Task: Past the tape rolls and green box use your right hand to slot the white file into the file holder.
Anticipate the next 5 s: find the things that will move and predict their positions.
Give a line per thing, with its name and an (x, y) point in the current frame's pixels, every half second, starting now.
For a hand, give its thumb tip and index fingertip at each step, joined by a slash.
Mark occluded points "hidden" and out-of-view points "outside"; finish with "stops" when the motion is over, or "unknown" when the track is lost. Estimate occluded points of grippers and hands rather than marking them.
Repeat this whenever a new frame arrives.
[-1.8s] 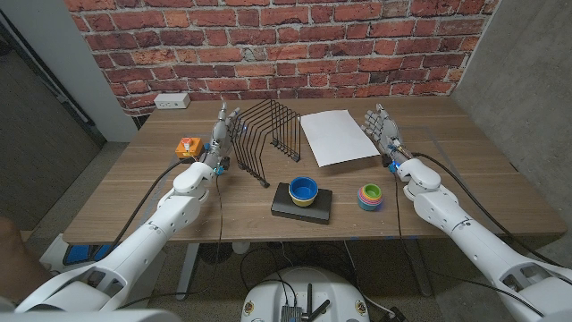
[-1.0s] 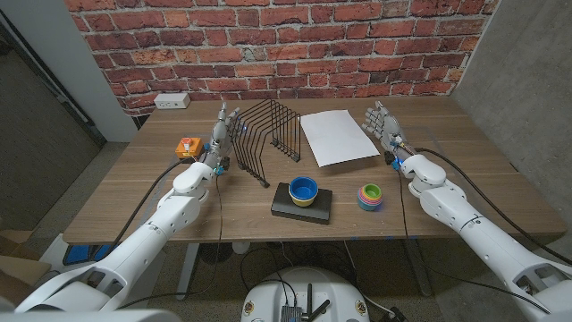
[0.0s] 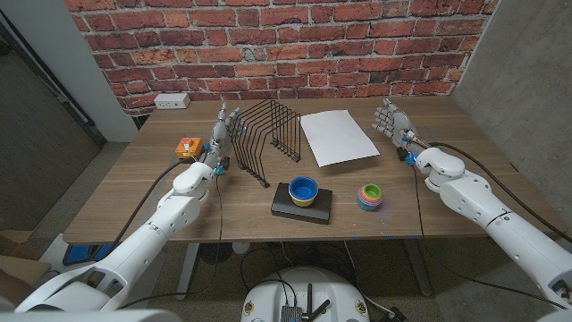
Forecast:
right robot hand: (385, 99)/(377, 109) (384, 98)/(379, 109) (383, 98)/(379, 114) (380, 102)/(378, 117) (376, 105)/(377, 121) (373, 108)/(375, 125) (368, 109)/(371, 127) (364, 111)/(366, 129) (360, 113)/(363, 129) (357, 114)/(361, 129) (354, 116)/(360, 129)

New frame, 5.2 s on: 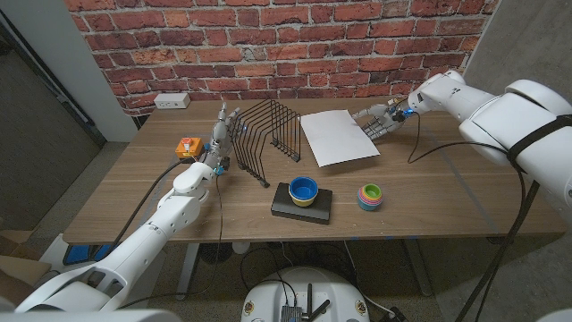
right robot hand: (352, 116)/(359, 129) (349, 118)/(358, 129) (348, 120)/(356, 128) (348, 122)/(355, 128) stops

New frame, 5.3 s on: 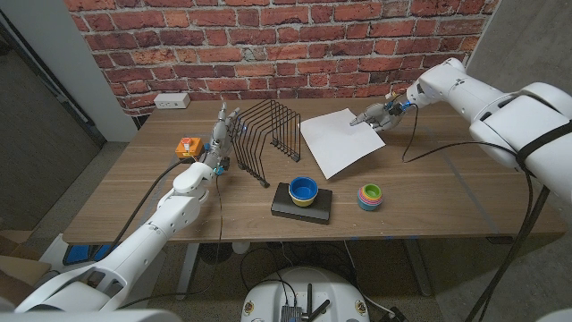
white paper file: (340, 140) (341, 138) (342, 137) (344, 135) (345, 133) (346, 130) (348, 127) (350, 124) (351, 121) (351, 117) (351, 111)
right robot hand: (349, 123)/(353, 125) (349, 120)/(352, 122) (349, 118)/(353, 120) (349, 115)/(353, 117) (349, 112)/(352, 114) (349, 109)/(352, 110) (350, 106)/(352, 106) (351, 104)/(352, 103) (351, 102)/(352, 100) (350, 99)/(351, 98) (351, 96)/(351, 94)

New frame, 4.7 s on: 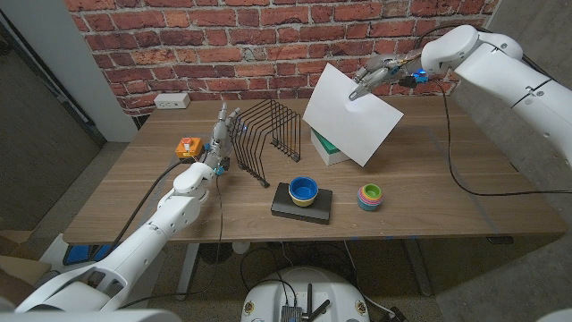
white paper file: (351, 115) (351, 109) (351, 104) (352, 98) (353, 94) (349, 89) (338, 82) (327, 77) (316, 75) (305, 75) (297, 78)
right robot hand: (350, 98)/(351, 97) (351, 95)/(350, 93) (350, 91)/(349, 89) (351, 89)/(349, 86) (351, 86)/(349, 83) (348, 80)/(345, 79) (341, 75)/(339, 73) (333, 70)/(330, 68) (325, 67)/(321, 66) (317, 66)/(313, 65) (311, 68)/(307, 67)

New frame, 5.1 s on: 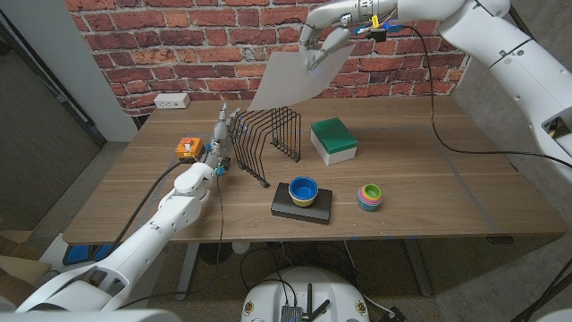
white paper file: (296, 79) (290, 80) (284, 79) (278, 80) (275, 83) (273, 87) (270, 89) (266, 89) (262, 91) (259, 96) (257, 100)
right robot hand: (310, 68)/(306, 67) (303, 68)/(299, 67) (297, 67)/(293, 67) (292, 69)/(288, 68) (289, 71)/(284, 70) (286, 74)/(282, 72) (283, 76)/(279, 74) (280, 75)/(275, 74) (275, 78)/(271, 76) (272, 81)/(268, 79) (269, 85)/(265, 83)

